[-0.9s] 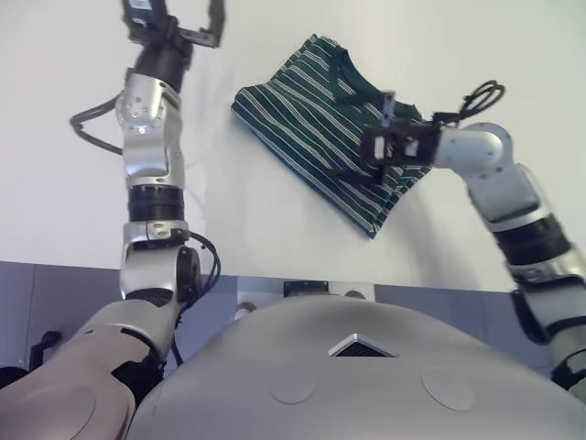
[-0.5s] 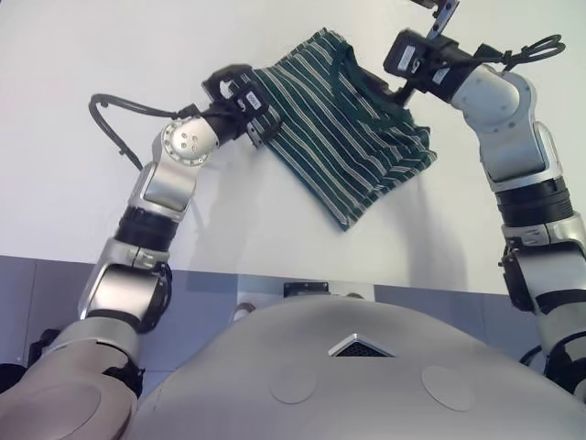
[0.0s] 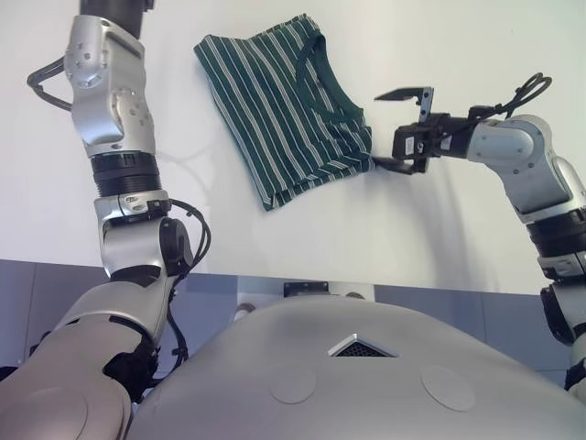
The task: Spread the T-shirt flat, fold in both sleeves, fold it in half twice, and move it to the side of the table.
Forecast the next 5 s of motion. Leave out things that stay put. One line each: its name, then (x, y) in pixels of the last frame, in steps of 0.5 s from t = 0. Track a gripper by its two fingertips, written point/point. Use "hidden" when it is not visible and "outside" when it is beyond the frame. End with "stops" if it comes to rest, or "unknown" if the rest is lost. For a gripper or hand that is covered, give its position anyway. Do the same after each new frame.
green striped T-shirt: (287, 112) (287, 112) (305, 115) (323, 118) (337, 121) (337, 121) (337, 121) (337, 121) (324, 138) (324, 145) (330, 117)
left gripper: outside outside outside outside (221, 39)/(272, 86) (259, 142)/(279, 196) (276, 157)/(285, 199) (272, 173)/(273, 187) (257, 192)/(258, 199) (249, 118)/(251, 126) (269, 63)/(271, 70)
right gripper: (375, 98)/(371, 159) (344, 93)/(342, 158) outside outside outside (373, 173)/(370, 233) (376, 177)/(372, 218) (370, 187)/(369, 199) (370, 189)/(370, 196) (375, 112)/(374, 120) (386, 99)/(385, 107)

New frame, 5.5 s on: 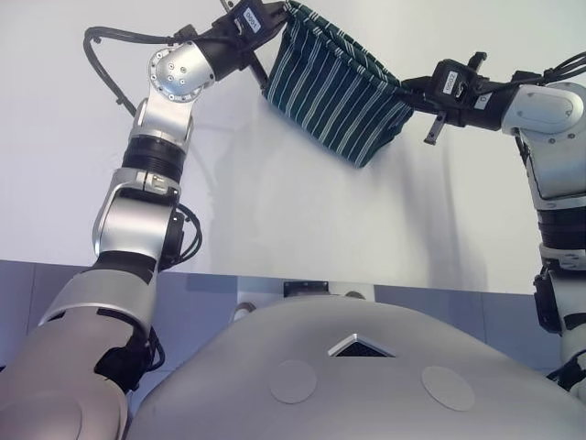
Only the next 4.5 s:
green striped T-shirt: (335, 90) (343, 101) (336, 82) (336, 82) (338, 79) (339, 75) (347, 65) (414, 59) (523, 71) (521, 71)
left gripper: (289, 7)/(291, 14) (309, 49)/(312, 53) (242, 0)/(277, 5) (274, 0)/(314, 51) (296, 13)/(329, 60) (306, 21)/(335, 67) (244, 10)/(275, 52) (125, 6)/(141, 4) (167, 29)/(181, 17) (218, 27)/(266, 14)
right gripper: (397, 86)/(396, 93) (395, 104)/(394, 111) (400, 86)/(397, 93) (421, 8)/(375, 43) (387, 28)/(359, 53) (368, 34)/(349, 49) (403, 4)/(361, 8) (444, 25)/(392, 43) (529, 47)/(462, 56) (395, 28)/(341, 36)

